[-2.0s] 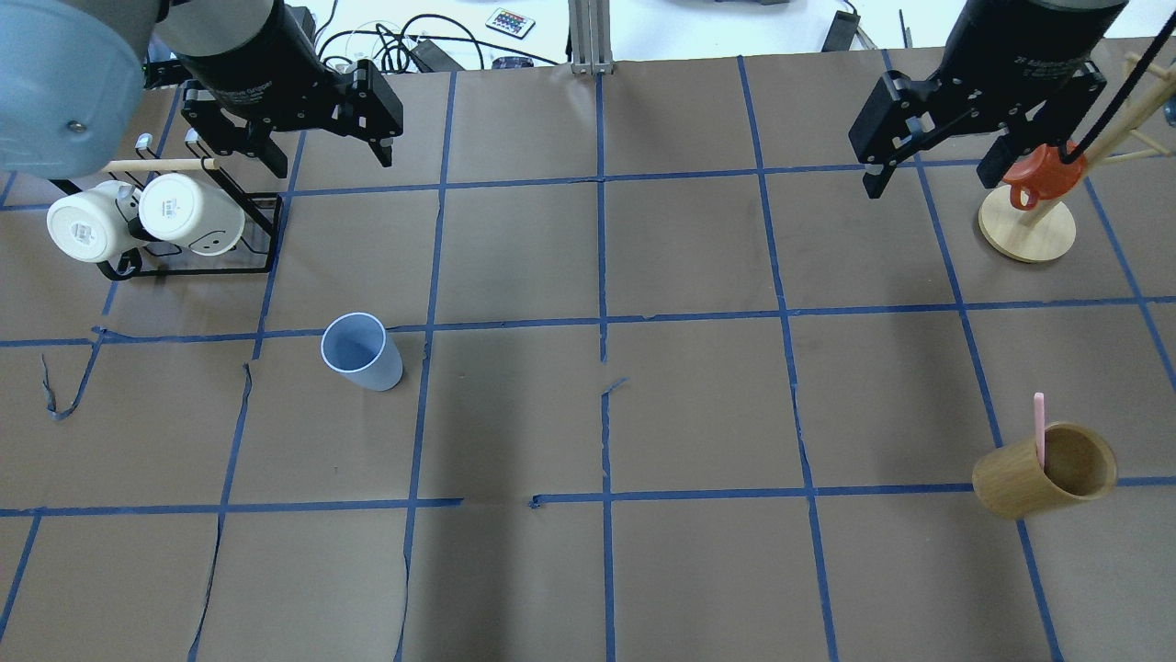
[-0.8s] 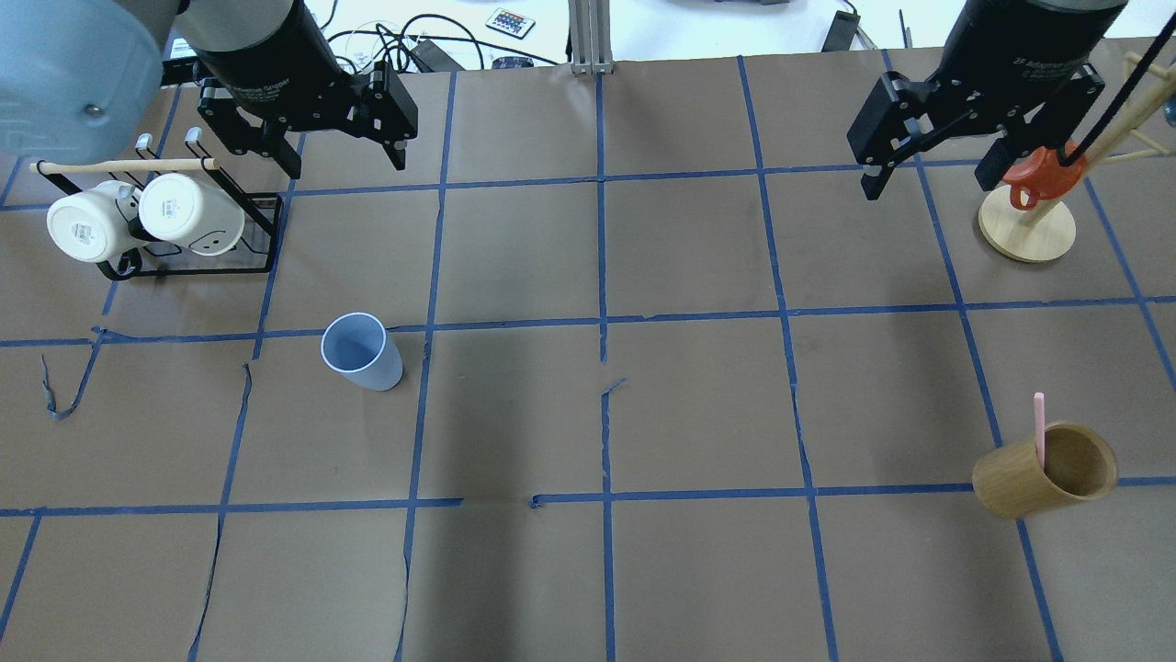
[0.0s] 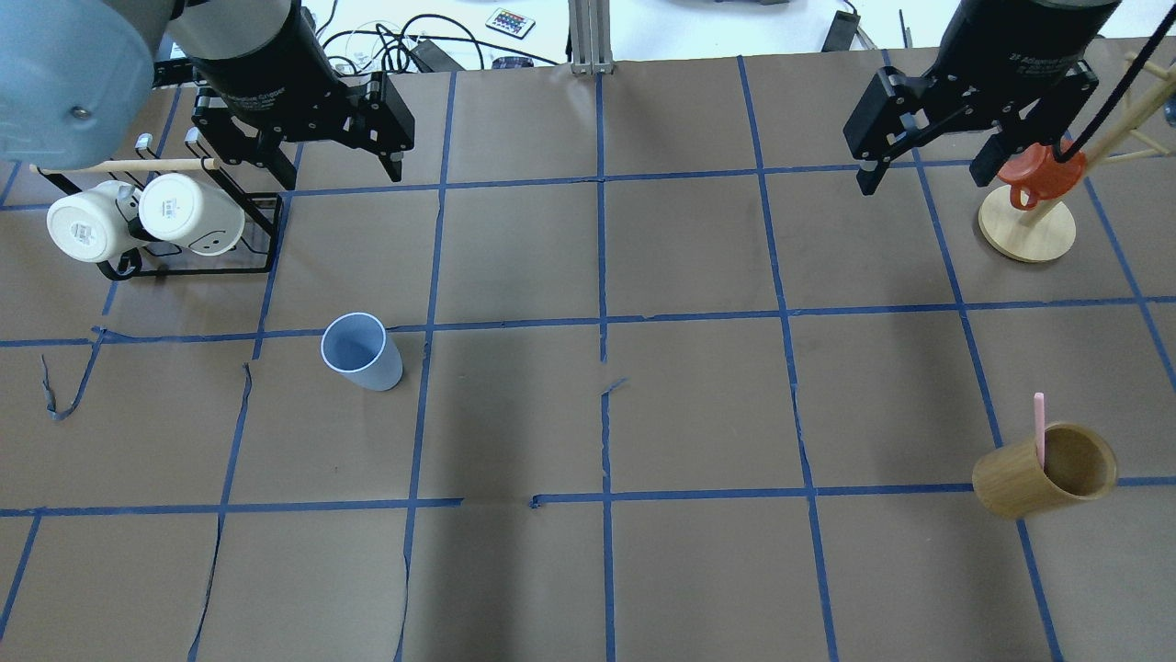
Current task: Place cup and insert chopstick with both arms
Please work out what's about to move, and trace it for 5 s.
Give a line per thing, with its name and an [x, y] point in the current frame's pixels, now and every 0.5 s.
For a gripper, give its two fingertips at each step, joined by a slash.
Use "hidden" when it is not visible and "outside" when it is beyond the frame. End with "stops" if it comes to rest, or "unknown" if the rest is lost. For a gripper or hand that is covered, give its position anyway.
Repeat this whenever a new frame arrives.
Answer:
light blue cup: [362, 351] [362, 351] [362, 351] [362, 351] [362, 351] [362, 351] [362, 351] [362, 351] [362, 351] [375, 344] [430, 311]
robot's left gripper: [296, 182]/[392, 173] [288, 181]/[385, 171] [287, 191]/[384, 181] [282, 197]/[378, 188] [283, 216]/[376, 212] [231, 250]/[313, 238] [253, 314]/[327, 300] [274, 355]/[345, 341] [296, 360]/[348, 351] [323, 358]/[336, 356] [360, 326]/[363, 325]
robot's right gripper: [867, 187]/[972, 180] [873, 191]/[977, 183] [864, 200]/[966, 193] [864, 208]/[965, 202] [871, 212]/[972, 205] [960, 268]/[1060, 271] [995, 339]/[1090, 367] [1002, 377]/[1085, 412] [1011, 396]/[1067, 423] [1016, 407]/[1042, 420] [1024, 413]/[1036, 420]

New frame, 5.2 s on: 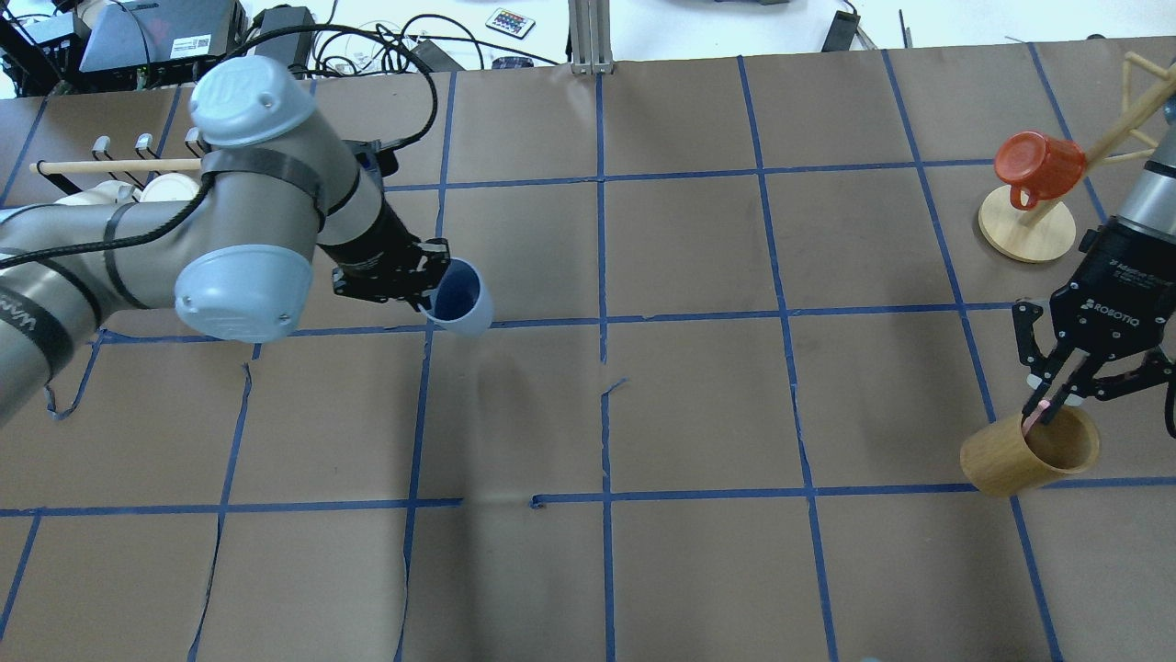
light blue cup: [456, 296] [569, 286] [595, 287] stops
pink chopstick: [1022, 436] [1038, 429] [1080, 396] [1055, 335] [943, 247] [740, 174] [633, 184] [609, 207] [608, 246] [607, 288] [606, 302]
robot's left gripper: [420, 304]/[424, 303] [542, 292]/[545, 290] [577, 304]/[580, 303] [557, 306]/[595, 286] [440, 265]/[511, 242] [296, 201]/[377, 181] [260, 203]/[349, 189] stops
robot's right gripper: [1028, 413]/[1039, 419] [1056, 408]/[1069, 414] [1111, 381]/[1124, 388] [1109, 321]/[1122, 329] [969, 212]/[977, 221] [735, 126]/[739, 135] [603, 129]/[606, 137] [593, 160]/[596, 169] [591, 166]/[594, 176] [592, 120]/[615, 187] [645, 84]/[690, 160]

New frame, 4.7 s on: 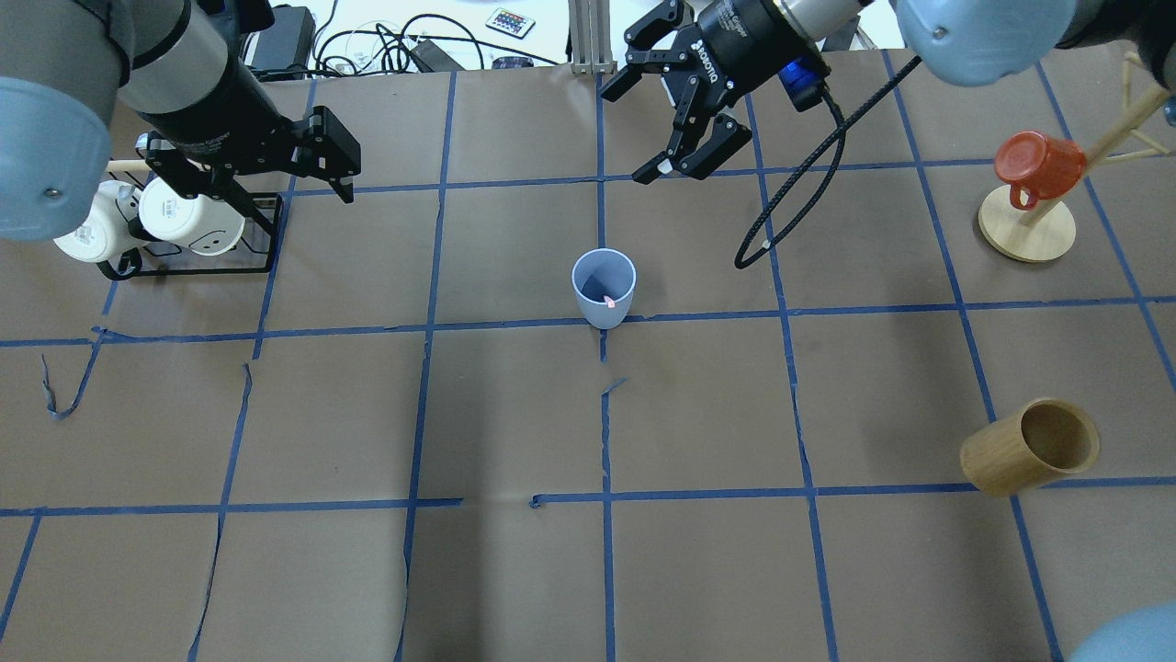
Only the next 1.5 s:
robot's right gripper: [605, 102]/[634, 178] [673, 97]/[735, 166] [796, 160]/[892, 171] [869, 186]/[967, 174]

